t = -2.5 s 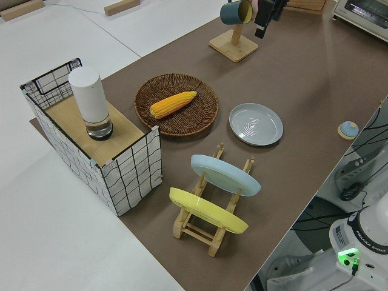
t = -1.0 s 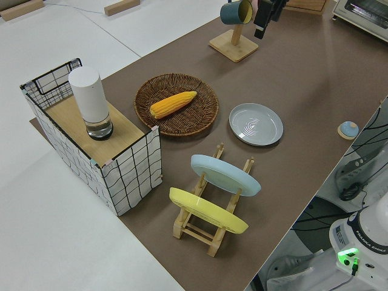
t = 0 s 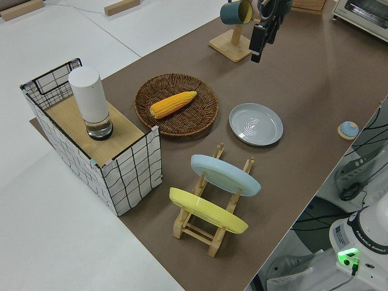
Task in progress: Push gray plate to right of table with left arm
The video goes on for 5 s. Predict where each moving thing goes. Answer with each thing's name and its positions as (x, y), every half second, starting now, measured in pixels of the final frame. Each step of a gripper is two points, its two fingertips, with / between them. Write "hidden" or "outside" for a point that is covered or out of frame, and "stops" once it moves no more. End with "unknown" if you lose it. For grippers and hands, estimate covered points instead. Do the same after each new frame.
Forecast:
black robot gripper: (255, 61)/(270, 42) (245, 78)/(260, 59) (239, 92)/(254, 74) (237, 105)/(253, 88) (237, 123)/(253, 106) (238, 140)/(253, 122) (237, 148)/(252, 132) (241, 149)/(252, 137) (243, 147)/(251, 138) (244, 144)/(249, 138) (246, 142)/(248, 138)

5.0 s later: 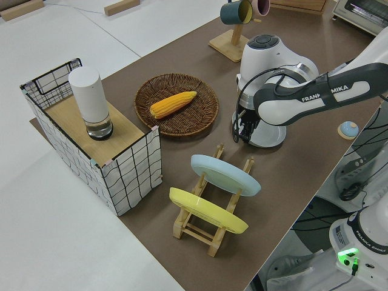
gray plate: (259, 126) (266, 116) (274, 107) (282, 98) (290, 91) (297, 87) (303, 84) (309, 81) (314, 76) (320, 72) (322, 71)
black robot gripper: (246, 142)/(248, 138) (255, 132)/(257, 128) (264, 122)/(266, 118) (273, 113)/(275, 109) (283, 105)/(285, 102) (291, 102)/(293, 98) (297, 99)/(299, 96) (303, 95)/(305, 92) (310, 91)/(311, 88) (316, 86)/(318, 83) (319, 84)/(321, 81)

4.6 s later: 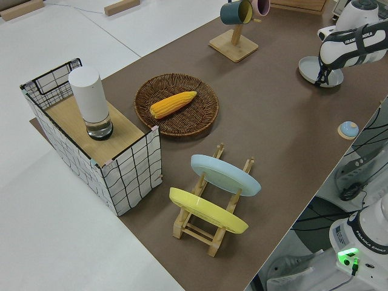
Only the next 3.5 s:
black robot gripper: (317, 85)/(319, 82) (319, 84)/(321, 81) (321, 83)/(324, 80) (319, 86)/(328, 79) (302, 86)/(313, 74) (282, 85)/(296, 71) (262, 84)/(279, 70) (248, 84)/(267, 69)

